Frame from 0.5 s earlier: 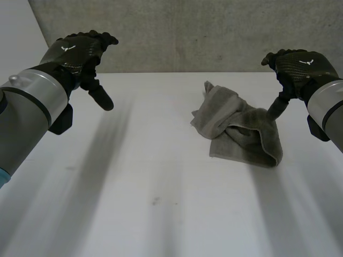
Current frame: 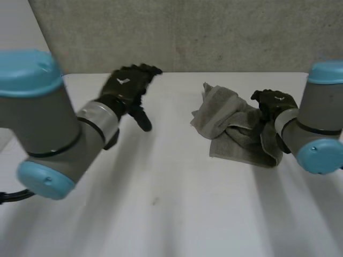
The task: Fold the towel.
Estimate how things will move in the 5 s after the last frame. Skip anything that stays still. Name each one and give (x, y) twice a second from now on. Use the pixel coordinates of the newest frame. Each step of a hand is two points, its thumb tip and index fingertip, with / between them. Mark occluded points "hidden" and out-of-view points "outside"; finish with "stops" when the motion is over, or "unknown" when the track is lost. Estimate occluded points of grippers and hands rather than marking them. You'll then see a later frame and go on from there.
grey towel: (240, 128) (228, 135) (216, 142) (199, 150) (160, 147) (140, 163) (133, 183) (127, 175) (129, 164) (165, 139) (178, 126)
left hand: (147, 128)/(160, 72) (167, 144)/(174, 91) (186, 160)/(187, 110) (164, 138)/(168, 127) (121, 114)/(129, 102) (97, 124)/(104, 112) (85, 148)/(91, 136) (76, 136)/(81, 125) (69, 121)/(73, 109) (71, 90)/(76, 78) (85, 103)/(91, 92)
right hand: (255, 134)/(252, 98) (241, 137)/(235, 108) (227, 140)/(217, 118) (216, 143)/(207, 126) (215, 121)/(205, 106) (228, 152)/(215, 124) (246, 198)/(230, 155) (253, 162)/(241, 136) (260, 125)/(250, 111) (269, 79)/(259, 66) (265, 87)/(255, 75)

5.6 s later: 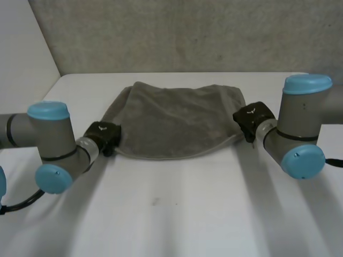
grey towel: (175, 121) (185, 118) (188, 120) (188, 124) (185, 148) (182, 145) (178, 145) (177, 145) (177, 145) (177, 143) (187, 148)
left hand: (111, 154)/(117, 145) (103, 149)/(108, 139) (103, 147)/(109, 137) (94, 152)/(102, 139) (63, 171)/(80, 149) (84, 143)/(95, 126) (87, 132)/(101, 99) (90, 143)/(98, 95) (89, 148)/(97, 99) stops
right hand: (250, 140)/(241, 128) (280, 145)/(273, 133) (293, 146)/(286, 134) (299, 150)/(289, 136) (317, 166)/(301, 149) (280, 132)/(269, 117) (275, 103)/(265, 68) (290, 162)/(274, 119) (287, 166)/(275, 139) (293, 156)/(283, 141) (226, 160)/(212, 138)

